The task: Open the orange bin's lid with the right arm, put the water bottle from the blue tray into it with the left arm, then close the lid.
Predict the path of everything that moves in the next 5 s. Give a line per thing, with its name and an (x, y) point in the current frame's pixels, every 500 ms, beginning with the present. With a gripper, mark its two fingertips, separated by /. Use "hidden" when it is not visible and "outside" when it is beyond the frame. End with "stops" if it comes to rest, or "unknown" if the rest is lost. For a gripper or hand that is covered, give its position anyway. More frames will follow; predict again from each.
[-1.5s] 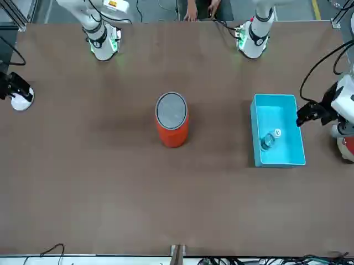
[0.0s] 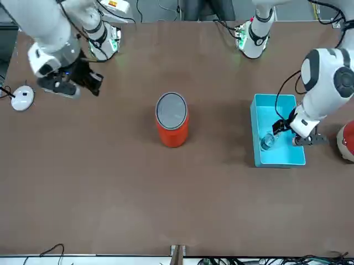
clear water bottle: (270, 140) (270, 140) (270, 140) (271, 140) (278, 139) (281, 131) (266, 123) (239, 116) (203, 100) (185, 103) (179, 112)
left gripper: (97, 96)/(101, 88) (141, 95)/(148, 90) (169, 98)/(176, 94) (179, 106)/(185, 102) (180, 113)/(187, 110) (180, 114)/(186, 112) (179, 113)/(186, 110) (163, 115)/(168, 110) (126, 124)/(133, 119) (115, 128)/(123, 122) (114, 128)/(122, 123)
right gripper: (275, 135)/(273, 129) (275, 136)/(272, 130) (275, 138)/(271, 132) (277, 138)/(273, 132) (284, 136)/(280, 132) (289, 126)/(285, 123) (274, 117)/(270, 115) (247, 109)/(242, 107) (210, 94)/(205, 91) (190, 98)/(185, 95) (184, 104)/(179, 99)

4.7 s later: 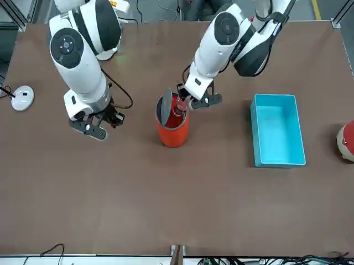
clear water bottle: (180, 107) (178, 116) (175, 121) (173, 120) (173, 120) (173, 120) hidden hidden hidden hidden hidden
left gripper: (114, 128)/(122, 123) (114, 128)/(122, 123) (120, 126)/(128, 120) (139, 116)/(147, 111) (166, 105)/(172, 101) (174, 107)/(181, 103) (176, 112)/(183, 109) (166, 113)/(173, 109) (154, 113)/(161, 109) (97, 110)/(103, 103) (52, 114)/(55, 106)
right gripper: (184, 102)/(180, 98) (183, 105)/(178, 100) (200, 116)/(196, 109) (243, 132)/(240, 124) (273, 126)/(271, 118) (292, 120)/(291, 113) (297, 121)/(296, 114) (296, 119)/(295, 112) (294, 116)/(292, 109) stops

